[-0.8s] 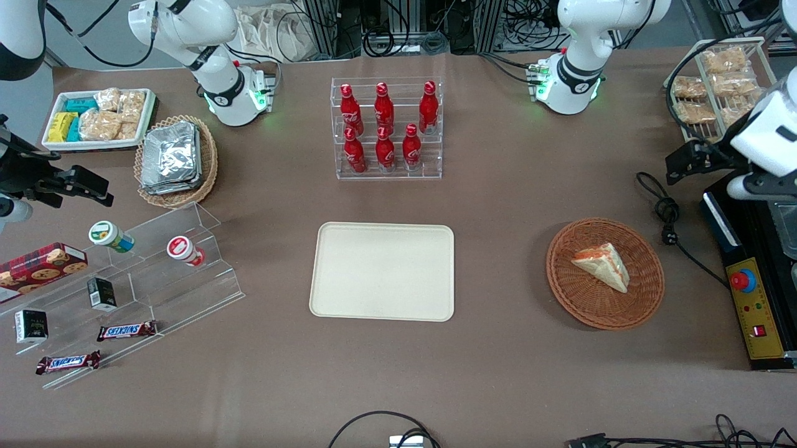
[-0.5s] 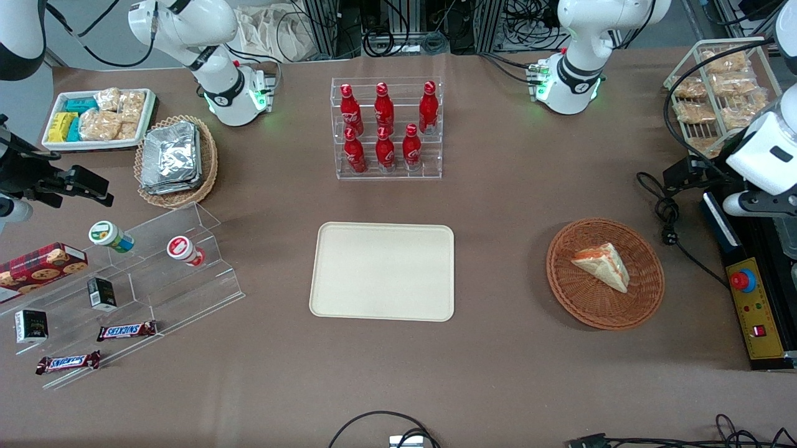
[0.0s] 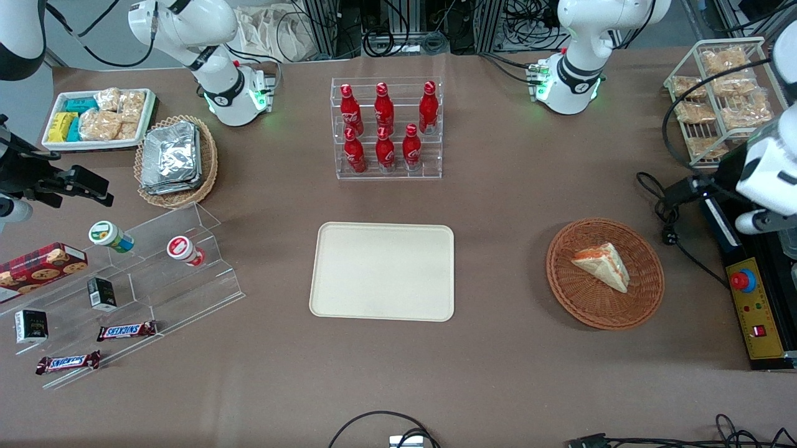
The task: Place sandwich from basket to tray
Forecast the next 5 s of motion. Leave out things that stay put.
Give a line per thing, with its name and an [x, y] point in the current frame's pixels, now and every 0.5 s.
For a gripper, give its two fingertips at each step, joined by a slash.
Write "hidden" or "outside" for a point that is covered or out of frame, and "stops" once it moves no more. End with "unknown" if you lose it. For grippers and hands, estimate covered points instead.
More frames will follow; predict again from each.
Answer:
wrapped triangular sandwich: [603, 265] [603, 265] [603, 265] [603, 266] [605, 268] [617, 266] [586, 252] [500, 248] [468, 261] [441, 274] [435, 277]
gripper: [666, 207]/[714, 198] [628, 255]/[656, 231] [601, 269]/[622, 245] [593, 273]/[612, 249] [597, 268]/[605, 258] [615, 258]/[620, 253] [585, 235]/[592, 233] [497, 217]/[504, 217] [455, 241]/[461, 242] [435, 256]/[441, 257] [426, 262]/[447, 266]

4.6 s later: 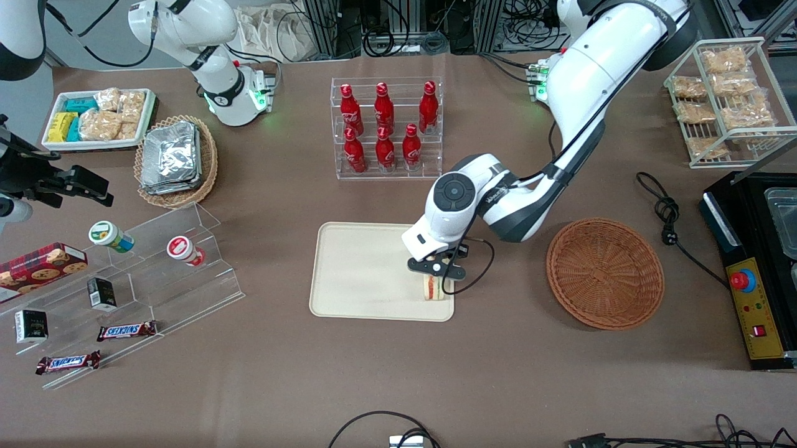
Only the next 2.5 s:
gripper: [434, 258]/[439, 259] [423, 262]/[450, 267] [441, 268]/[480, 270] [515, 260]/[560, 261] [566, 245]/[614, 248] [618, 226]/[669, 228]

